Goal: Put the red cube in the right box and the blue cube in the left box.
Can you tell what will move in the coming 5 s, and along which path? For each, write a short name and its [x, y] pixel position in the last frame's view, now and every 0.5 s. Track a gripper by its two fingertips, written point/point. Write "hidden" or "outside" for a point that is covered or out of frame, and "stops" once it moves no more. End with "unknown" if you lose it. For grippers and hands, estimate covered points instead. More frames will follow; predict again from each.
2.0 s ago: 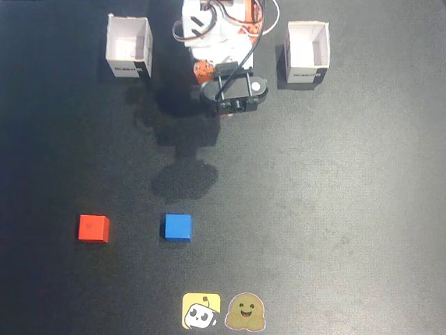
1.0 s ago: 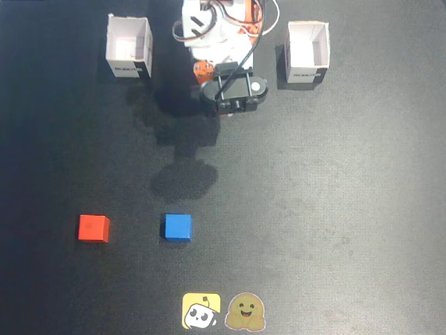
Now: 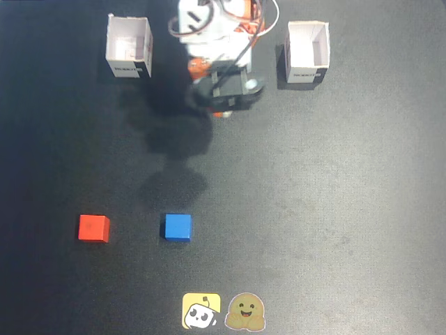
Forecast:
gripper: [221, 115]/[221, 115] [192, 132]/[192, 132] [154, 153]/[154, 153] [120, 172]/[113, 171] [114, 197]/[96, 193] [108, 214]/[80, 208] [107, 222]/[79, 216] [108, 227]/[80, 220] [109, 232]/[79, 225] [112, 236]/[82, 230] [112, 235]/[92, 231]

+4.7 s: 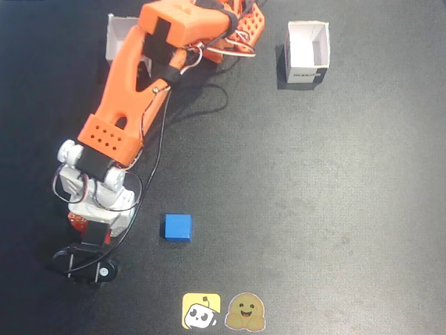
red cube: [97, 230] [100, 221] [98, 202] [94, 160] [97, 115] [100, 83] [102, 51] [110, 44] [117, 38] [124, 43] [128, 48]
gripper: [112, 235]/[86, 230] [115, 230]/[96, 226] [111, 208]/[91, 203] [106, 165]/[86, 159] [112, 114]/[93, 105] [117, 78]/[100, 66] [113, 61]/[100, 46] [115, 45]/[106, 28] [123, 43]/[118, 26] [127, 46]/[122, 25] [120, 47]/[116, 38]

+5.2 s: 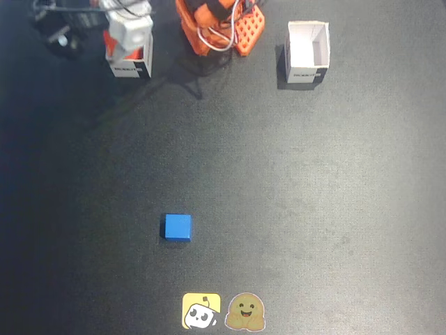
blue cube: [178, 228] [178, 228] [178, 228] [178, 228] [178, 228] [178, 228] [178, 228] [178, 228] [182, 228] [187, 216] [219, 157]
gripper: [117, 58]/[116, 56] [152, 103]/[152, 103] [190, 121]/[190, 121] [196, 146]/[195, 146] [190, 174]/[187, 173] [185, 198]/[168, 197] [190, 214]/[161, 213] [193, 225]/[161, 225] [196, 231]/[172, 230] [198, 222]/[179, 221] [215, 172]/[195, 171]

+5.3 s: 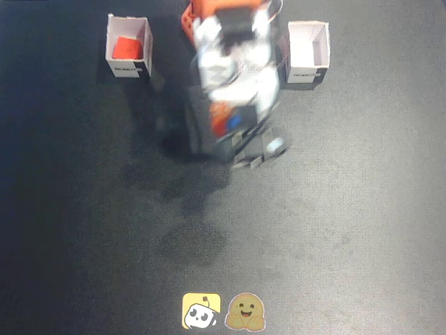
blue cube: [238, 121] [292, 94] [316, 62] [321, 42] [313, 45] [305, 55] stops
gripper: [247, 137]/[226, 138] [301, 100]/[281, 108] [322, 58]/[306, 70] [324, 36]/[311, 49] [322, 30]/[308, 45] [325, 31]/[316, 41] [326, 52]/[326, 52] [278, 99]/[278, 99] [232, 94]/[232, 94] [226, 113]/[226, 113] [227, 118]/[227, 118]

